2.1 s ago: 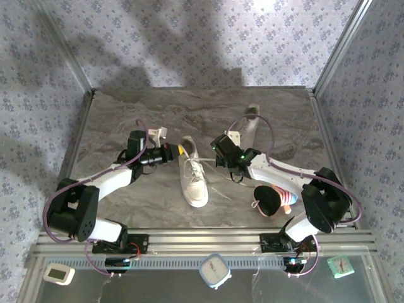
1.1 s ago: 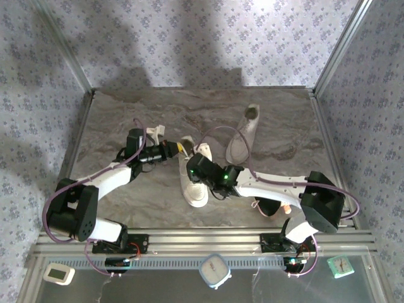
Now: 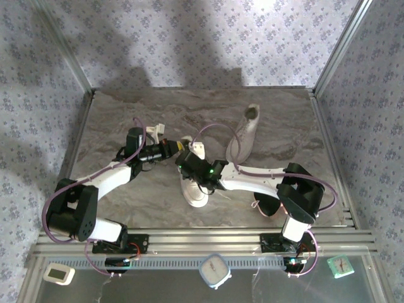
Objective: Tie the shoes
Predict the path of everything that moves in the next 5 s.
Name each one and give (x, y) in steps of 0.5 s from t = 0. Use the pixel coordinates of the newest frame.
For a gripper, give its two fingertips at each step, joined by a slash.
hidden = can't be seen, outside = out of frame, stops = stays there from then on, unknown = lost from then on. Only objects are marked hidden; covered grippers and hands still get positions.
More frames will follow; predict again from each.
white lace-up sneaker: (193, 172) (193, 172) (193, 172) (193, 172) (193, 172) (193, 172) (193, 172) (193, 172) (189, 168) (181, 135) (178, 123)
robot's left gripper: (181, 146)/(181, 146) (179, 146)/(179, 146) (180, 148)/(180, 148) (180, 149)/(180, 149) (178, 155)/(186, 155) (152, 160)/(164, 156) (168, 148)/(180, 145) (179, 152)/(188, 149) (180, 148)/(180, 148) (172, 109)/(173, 109) (169, 100)/(170, 100)
robot's right gripper: (188, 165)/(191, 165) (192, 169)/(192, 169) (197, 175)/(198, 175) (196, 177)/(196, 177) (202, 171)/(217, 169) (204, 154)/(218, 154) (227, 162)/(241, 163) (238, 166)/(252, 168) (240, 166)/(254, 168) (250, 169)/(264, 172) (255, 173)/(270, 176)

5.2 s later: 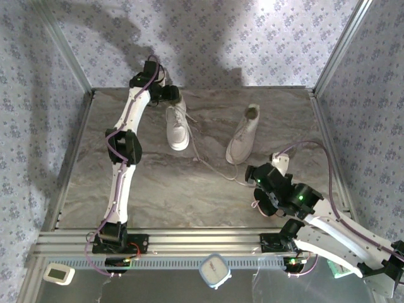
white lace-up sneaker: (243, 136) (243, 136) (243, 136) (243, 136) (242, 121) (241, 116) (240, 111) (256, 110) (272, 108) (273, 110) (268, 101)
robot's left gripper: (164, 99)/(176, 96) (170, 91)/(191, 91) (180, 142)/(201, 146) (171, 145)/(192, 149) (184, 147)/(201, 159) (206, 154)/(218, 173) (216, 149)/(227, 170) (228, 149)/(238, 170) (240, 163)/(244, 172) (249, 162)/(255, 173) (244, 167)/(251, 183)
robot's right gripper: (253, 168)/(277, 174) (262, 129)/(281, 141) (255, 110)/(267, 117) (254, 117)/(259, 120) (257, 99)/(258, 99) (254, 92)/(255, 92) (254, 91)/(255, 91) (270, 88)/(271, 88) (297, 95)/(298, 96) (301, 99)/(301, 100) (290, 84)/(291, 84)

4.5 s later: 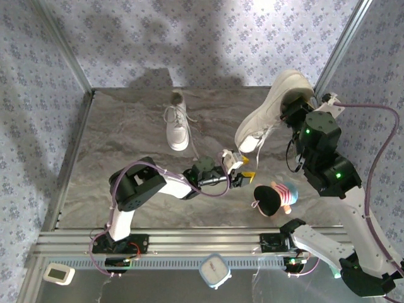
white lace-up sneaker: (273, 110) (268, 101) (251, 102) (251, 92) (254, 102) (245, 124) (230, 148) (221, 162) (217, 169) stops
robot's left gripper: (249, 162)/(254, 173) (244, 167)/(251, 183) (244, 159)/(254, 178) (251, 160)/(255, 168) (238, 169)/(238, 169) (216, 166)/(216, 167) (194, 169)/(194, 169) (202, 183)/(202, 183) (208, 176)/(208, 176) (210, 154)/(210, 154) (212, 148)/(212, 148)
robot's right gripper: (301, 99)/(301, 100) (291, 84)/(292, 85) (267, 80)/(268, 80) (270, 71)/(271, 71) (280, 72)/(282, 72) (259, 96)/(260, 97) (233, 130)/(234, 130) (224, 143)/(225, 143) (222, 130)/(245, 133) (219, 167)/(233, 164) (203, 175)/(210, 168)

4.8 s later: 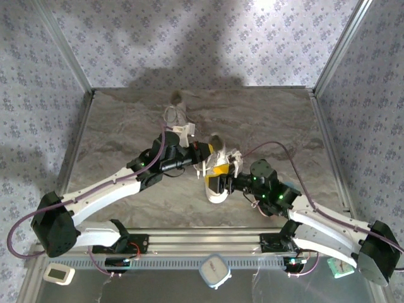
robot's left gripper: (212, 148)/(212, 148) (212, 148)/(212, 148) (212, 148)/(212, 148) (207, 153)/(208, 153) (193, 156)/(193, 156) (197, 161)/(197, 161) (200, 168)/(200, 168) (197, 162)/(197, 162) (202, 155)/(202, 155) stops
robot's right gripper: (205, 177)/(213, 170) (203, 169)/(210, 163) (203, 164)/(203, 164) (230, 156)/(231, 156) (253, 135)/(253, 135) (226, 109)/(226, 109) (185, 109)/(185, 109) (204, 139)/(204, 139) (210, 162)/(210, 162) (216, 182)/(217, 181) (210, 178)/(228, 162)

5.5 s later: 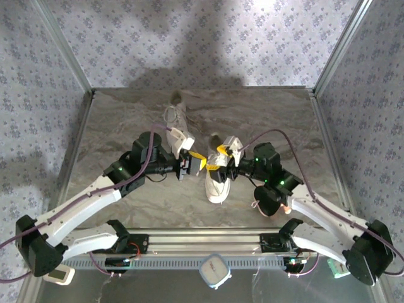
robot's left gripper: (206, 161)/(206, 161) (208, 164)/(208, 164) (208, 164)/(208, 164) (197, 158)/(206, 166) (188, 155)/(202, 164) (185, 156)/(199, 167) (199, 157)/(207, 166) (206, 158)/(210, 162) (208, 162)/(210, 164) (204, 161)/(204, 161) (196, 155)/(196, 155)
robot's right gripper: (207, 166)/(218, 150) (196, 166)/(202, 150) (193, 152)/(193, 152) (202, 145)/(202, 145) (207, 144)/(207, 144) (207, 145)/(208, 145) (208, 147)/(208, 147) (208, 147)/(208, 147) (208, 146)/(208, 146) (208, 151)/(212, 145) (232, 153)/(242, 150)

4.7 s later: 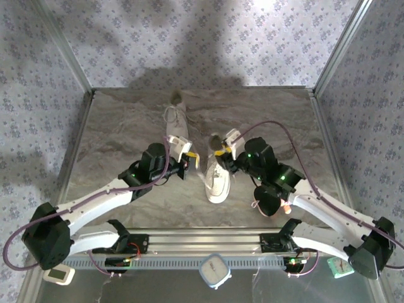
robot's left gripper: (197, 157)/(197, 157) (197, 153)/(197, 153) (197, 152)/(197, 152) (197, 152)/(197, 152) (195, 150)/(195, 150) (194, 150)/(194, 150) (192, 148)/(192, 148) (190, 147)/(190, 147) (194, 150)/(194, 150) (198, 153)/(198, 153) (199, 154)/(199, 154)
robot's right gripper: (217, 152)/(224, 146) (231, 157)/(239, 155) (225, 161)/(232, 160) (227, 161)/(227, 161) (218, 166)/(218, 166) (208, 169)/(208, 169) (226, 191)/(226, 191) (216, 185)/(224, 178) (203, 163)/(211, 151) (197, 162)/(201, 152) (201, 155)/(201, 155)

